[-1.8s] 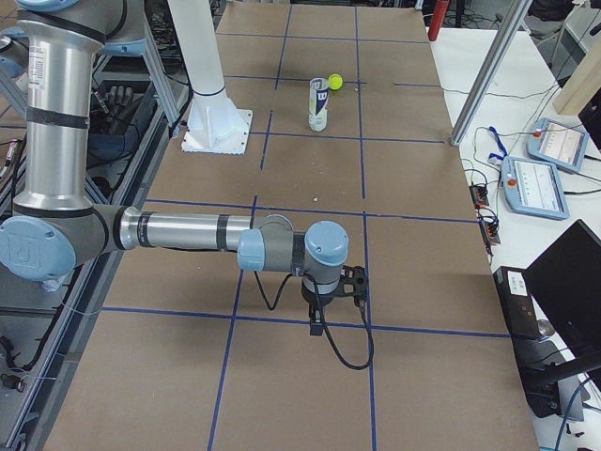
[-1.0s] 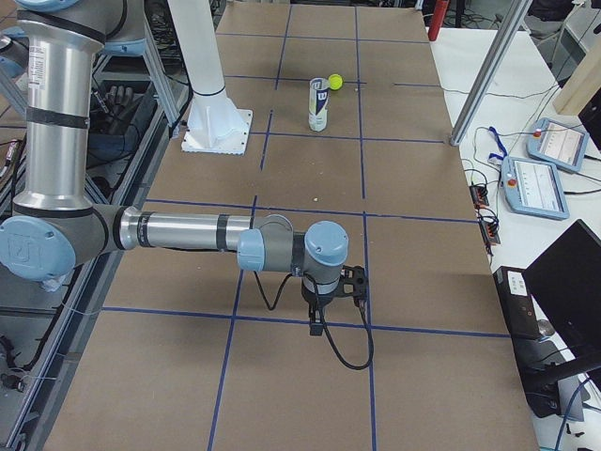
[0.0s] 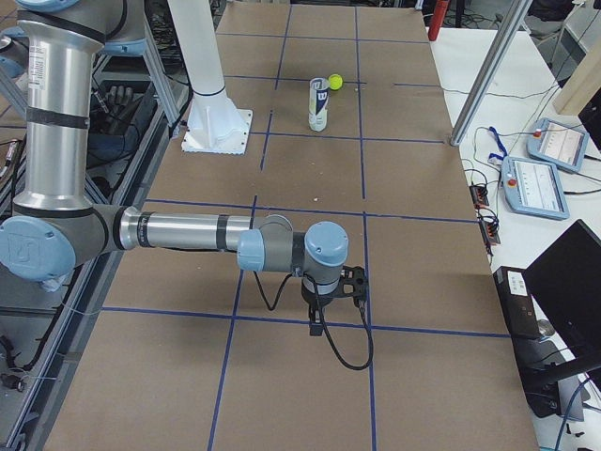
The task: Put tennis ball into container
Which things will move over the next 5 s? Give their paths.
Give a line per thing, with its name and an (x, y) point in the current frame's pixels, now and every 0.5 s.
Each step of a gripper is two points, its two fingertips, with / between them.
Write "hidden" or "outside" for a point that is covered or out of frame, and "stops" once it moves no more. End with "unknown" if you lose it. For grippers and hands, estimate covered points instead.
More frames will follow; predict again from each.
robot's left gripper: outside (358, 6)/(356, 14) (355, 41)/(356, 49) (347, 62)/(348, 72) (341, 69)/(343, 79) (339, 73)/(340, 84) (337, 79)/(338, 90) (336, 81)/(337, 92) stops

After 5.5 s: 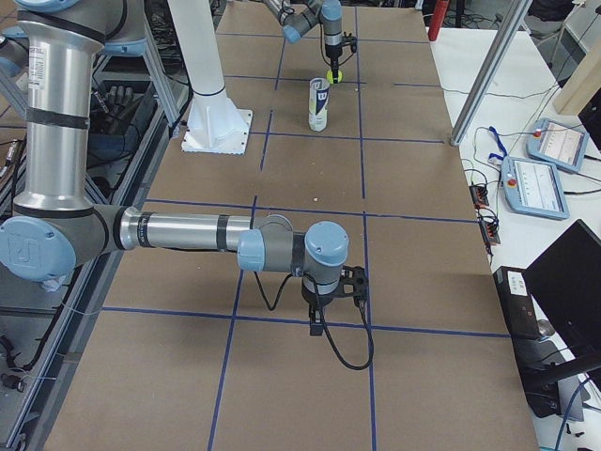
yellow tennis ball: (334, 76) (332, 48) (328, 44) (324, 55) (320, 65) (318, 73) (318, 78) (318, 83) (319, 86) stops
robot's left gripper: (333, 70)/(334, 77) (332, 45)/(333, 52) (324, 45)/(327, 51) (319, 61)/(323, 68) (318, 70)/(323, 77) (317, 77)/(322, 84) (317, 77)/(322, 85) (317, 74)/(323, 85) (316, 70)/(322, 80) (327, 55)/(327, 65) (340, 30)/(337, 40)

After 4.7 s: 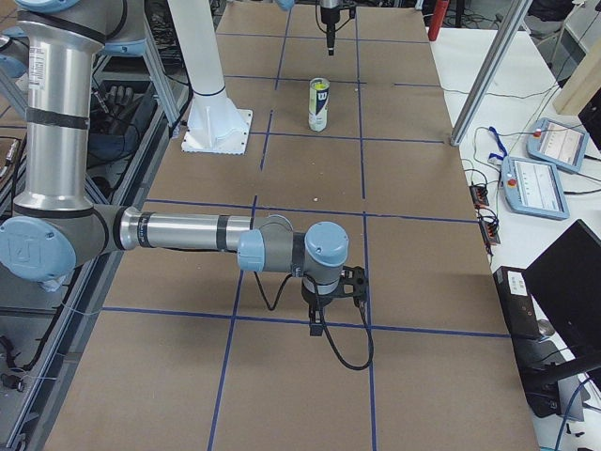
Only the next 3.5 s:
robot's left gripper: (333, 47)/(331, 57) (344, 20)/(339, 29) outside/(338, 1) outside stops

